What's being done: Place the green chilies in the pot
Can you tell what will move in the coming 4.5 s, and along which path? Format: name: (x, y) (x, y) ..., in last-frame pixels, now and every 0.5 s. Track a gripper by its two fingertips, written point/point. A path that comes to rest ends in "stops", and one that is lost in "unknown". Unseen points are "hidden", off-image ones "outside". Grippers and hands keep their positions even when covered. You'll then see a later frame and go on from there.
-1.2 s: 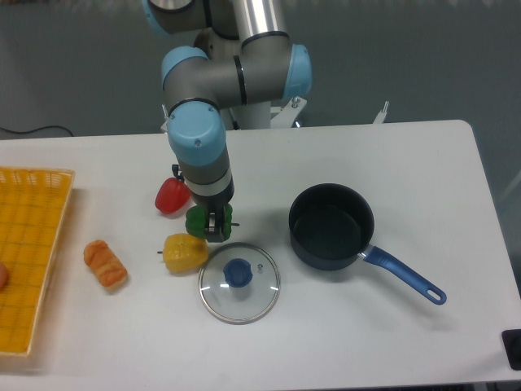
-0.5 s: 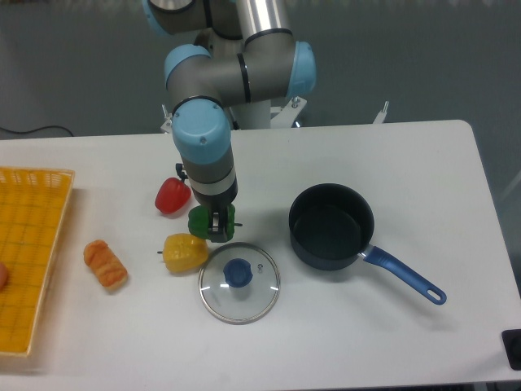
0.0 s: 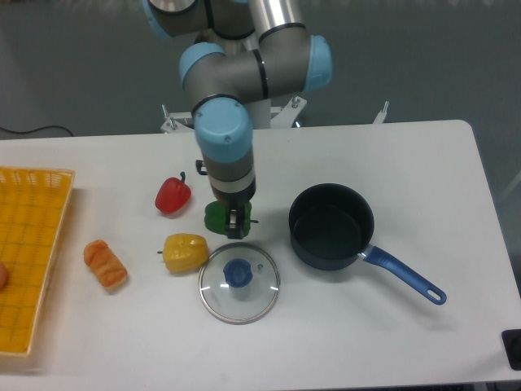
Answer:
green bell pepper: (228, 218) (262, 208) (297, 206) (311, 211) (320, 219) (326, 225) (327, 228) stops
gripper: (236, 238)/(237, 204) (271, 225)/(273, 192) (308, 221)/(310, 188) (330, 225)/(331, 192) (334, 235)/(334, 201) (339, 241)/(339, 207) (339, 245)/(339, 211) stops

